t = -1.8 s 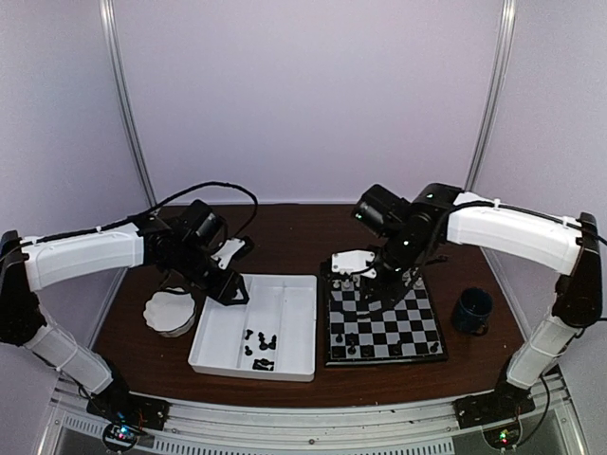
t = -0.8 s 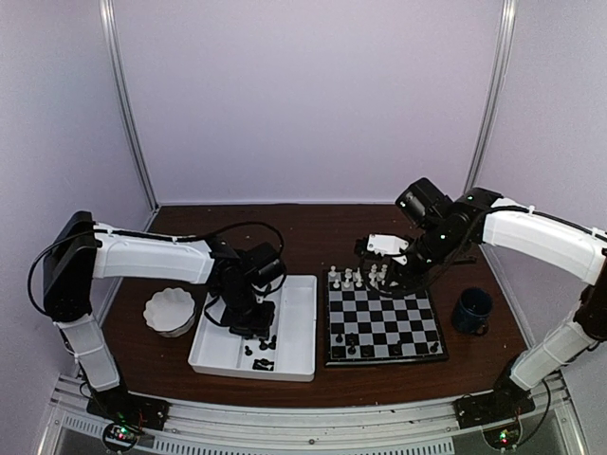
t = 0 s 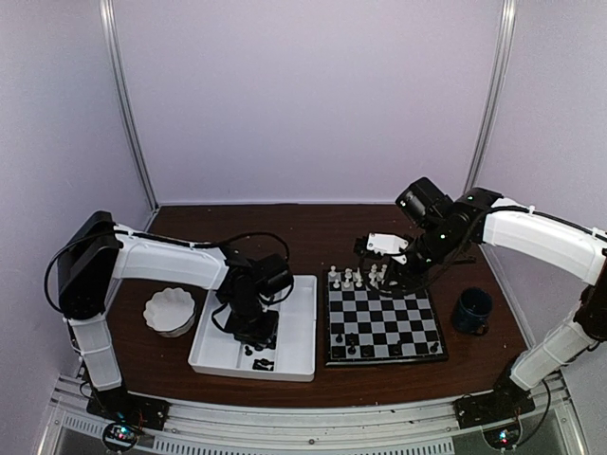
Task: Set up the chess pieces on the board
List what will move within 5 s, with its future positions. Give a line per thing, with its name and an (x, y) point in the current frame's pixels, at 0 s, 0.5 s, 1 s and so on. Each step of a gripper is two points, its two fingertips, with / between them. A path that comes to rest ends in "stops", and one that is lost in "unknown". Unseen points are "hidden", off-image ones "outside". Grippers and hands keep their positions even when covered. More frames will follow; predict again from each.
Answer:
tall black chess piece: (261, 342) hidden hidden (269, 282) (272, 282) (275, 282) (287, 282) (337, 297) (379, 327) (381, 340) (382, 344)
left gripper: (256, 349)/(267, 347) (253, 350)/(261, 349) (255, 325)/(262, 323) (266, 306)/(269, 300) (274, 297)/(276, 290) (278, 296)/(280, 290) (274, 299)/(276, 292) (248, 307)/(257, 293) (234, 310)/(249, 286) stops
right gripper: (383, 292)/(395, 296) (383, 292)/(395, 296) (381, 287)/(393, 291) (329, 266)/(334, 271) (288, 270)/(292, 276) (278, 274)/(283, 278) (286, 272)/(290, 275) (333, 289)/(339, 291) (374, 320)/(382, 322) (377, 334)/(385, 336) (378, 338)/(386, 340)

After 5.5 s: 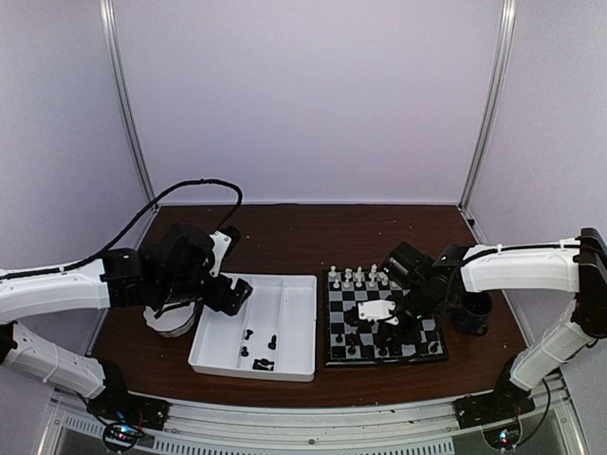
left gripper: (236, 312)/(251, 288) (236, 315)/(251, 291) (236, 317)/(252, 293) (237, 318)/(253, 295) (238, 319)/(254, 297) (238, 319)/(254, 297) (238, 319)/(254, 297) (240, 320)/(256, 298) (239, 319)/(252, 302) (256, 334)/(268, 329) (266, 345)/(275, 344)
right gripper: (378, 342)/(387, 343) (379, 342)/(388, 343) (379, 342)/(387, 343) (379, 341)/(387, 342) (380, 340)/(388, 341) (380, 341)/(390, 342) (379, 341)/(392, 343) (378, 339)/(392, 342) (381, 316)/(393, 319) (400, 307)/(417, 316) (400, 307)/(417, 316)

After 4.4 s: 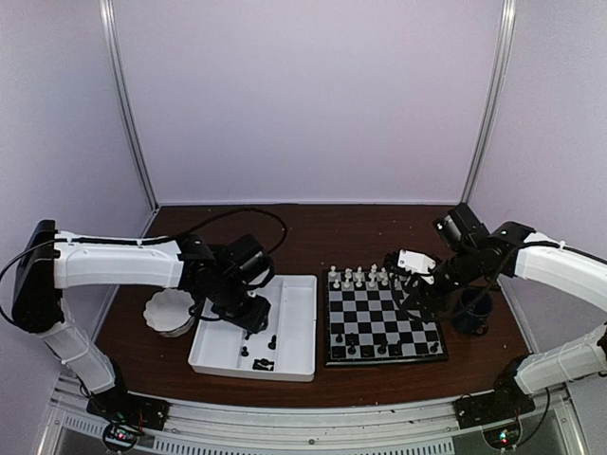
black chess bishop: (272, 342) (272, 342) (272, 341) hidden (283, 291) (290, 287) (297, 283) (297, 283) (316, 290) (349, 303) (382, 315)
left gripper: (254, 333)/(267, 327) (265, 345)/(275, 344) (268, 346)/(275, 344) (265, 346)/(272, 343) (273, 324)/(277, 319) (289, 298)/(291, 291) (297, 294)/(298, 287) (297, 294)/(299, 287) (293, 294)/(295, 287) (285, 294)/(287, 287) (277, 293)/(279, 286)
right gripper: (400, 307)/(417, 316) (400, 307)/(417, 316) (400, 307)/(417, 316) (400, 307)/(417, 316) (385, 281)/(396, 288) (343, 261)/(348, 267) (306, 276)/(311, 283) (299, 282)/(304, 289) (317, 289)/(321, 294) (349, 301)/(354, 305) (382, 312)/(388, 316)

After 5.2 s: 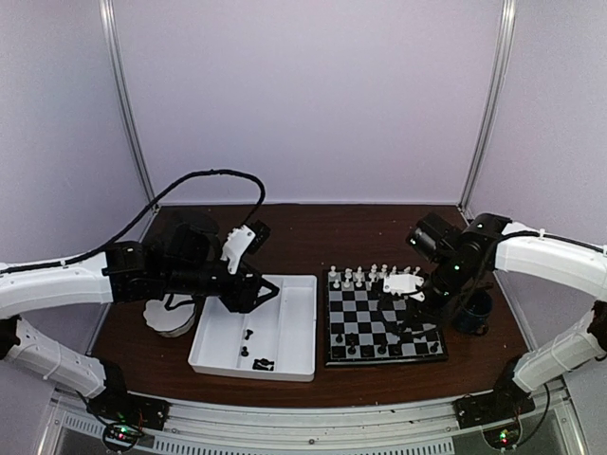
black chess bishop: (402, 329) (417, 341) (411, 347) stops
left gripper: (277, 295)/(279, 288) (280, 294)/(282, 287) (280, 291)/(282, 284) (280, 291)/(282, 284) (279, 291)/(281, 285) (274, 297)/(276, 291) (259, 321)/(267, 317) (254, 348)/(263, 346) (256, 353)/(265, 353) (260, 347)/(269, 347) (261, 347)/(270, 347)
right gripper: (400, 325)/(407, 328) (415, 337)/(422, 340) (410, 343)/(416, 345) (408, 344)/(415, 346) (408, 344)/(416, 346) (410, 338)/(421, 343) (417, 319)/(430, 326) (419, 313)/(433, 321) stops

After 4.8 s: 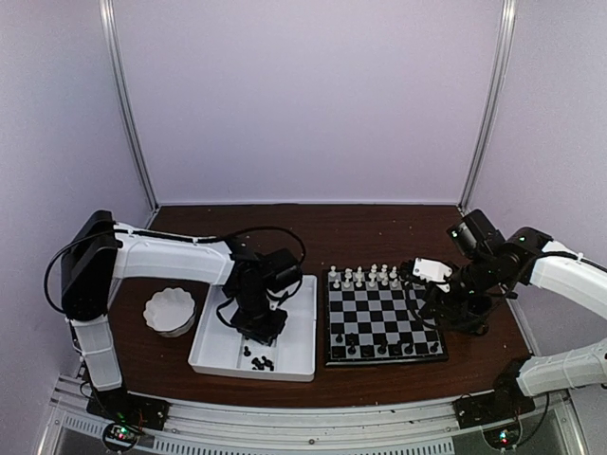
black chess pawn: (267, 361) (267, 361) (267, 361) (268, 361) (266, 359) (263, 349) (263, 348) (261, 349) hidden (294, 283) (305, 285)
black chess pawn: (256, 363) (256, 363) (257, 363) (259, 363) (260, 359) hidden hidden hidden hidden (290, 290) (301, 291)
left gripper: (262, 344)/(271, 344) (259, 351)/(269, 351) (257, 357)/(267, 357) (260, 362)/(271, 362) (261, 362)/(269, 360) (260, 349)/(267, 347) (261, 348)/(267, 346) (258, 350)/(265, 348) (252, 344)/(259, 342) (274, 318)/(278, 313) (301, 305)/(302, 298)
right gripper: (418, 313)/(432, 321) (418, 313)/(432, 321) (417, 314)/(432, 321) (417, 314)/(432, 321) (417, 314)/(432, 321) (417, 314)/(432, 321) (417, 314)/(432, 321) (417, 314)/(432, 321) (416, 303)/(428, 312) (379, 272)/(386, 280) (334, 266)/(339, 273)

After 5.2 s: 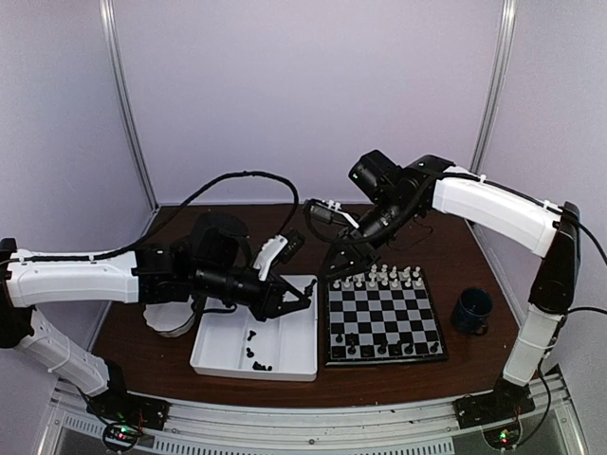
black chess pawn: (312, 285) (312, 285) (336, 299) (361, 313) (366, 327) (365, 331) (367, 335) stops
black chess pawn: (308, 292) (308, 292) (298, 297) (287, 302) (282, 302) (282, 302) (282, 302) (282, 302) (301, 308) (321, 314) (334, 321)
left gripper: (308, 306)/(309, 300) (310, 307)/(311, 300) (299, 310)/(300, 303) (289, 313)/(290, 306) (284, 314)/(285, 307) (284, 314)/(285, 307) (284, 314)/(285, 307) (284, 314)/(285, 307) (302, 318)/(303, 311) (321, 322)/(321, 315) (335, 328)/(336, 321)
right gripper: (320, 273)/(325, 281) (311, 282)/(316, 287) (334, 296)/(340, 300) (358, 310)/(365, 313) (363, 323)/(370, 325) (362, 328)/(369, 330) (364, 332)/(371, 333) (363, 335)/(371, 336) (361, 305)/(371, 307) (358, 276)/(370, 281) (346, 309)/(357, 313)

